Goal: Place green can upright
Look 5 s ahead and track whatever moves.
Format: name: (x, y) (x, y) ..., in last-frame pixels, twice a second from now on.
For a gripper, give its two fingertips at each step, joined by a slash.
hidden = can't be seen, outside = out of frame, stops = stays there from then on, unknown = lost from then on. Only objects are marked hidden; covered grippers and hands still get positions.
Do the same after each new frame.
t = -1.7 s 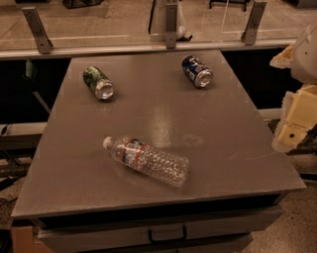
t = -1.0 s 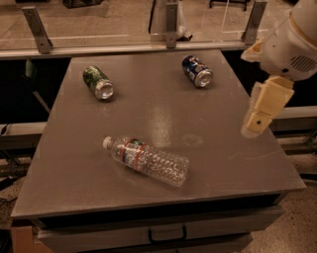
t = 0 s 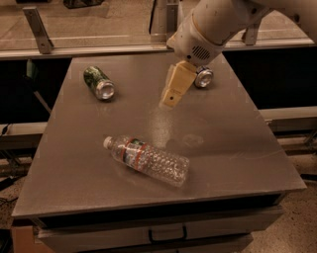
green can: (99, 83) (99, 83) (99, 83) (99, 83) (99, 83) (99, 83) (99, 83) (100, 82) (104, 77) (112, 72) (107, 76)
robot gripper: (163, 106)/(167, 43) (145, 97)/(157, 41) (120, 85)/(139, 40) (95, 74)/(120, 40) (80, 71)/(109, 43) (77, 78)/(113, 54) (74, 85)/(116, 64) (84, 84)/(108, 70) (89, 79)/(110, 68) (95, 70)/(115, 59) (88, 72)/(104, 59)

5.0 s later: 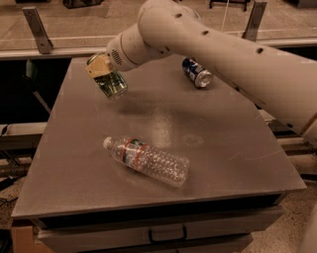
green can: (107, 76) (120, 63) (134, 57) (137, 61) (153, 65) (169, 79) (180, 89) (187, 95) (192, 98) (194, 99) (195, 100)
robot gripper: (88, 72)/(104, 59) (103, 56)/(117, 47) (119, 49)/(132, 41) (123, 53)/(135, 44) (138, 59)/(151, 47) (156, 75)/(167, 61) (168, 85)/(179, 70) (178, 92)/(188, 77) (184, 96)/(194, 80) (191, 108)/(199, 77) (209, 100)/(222, 58)

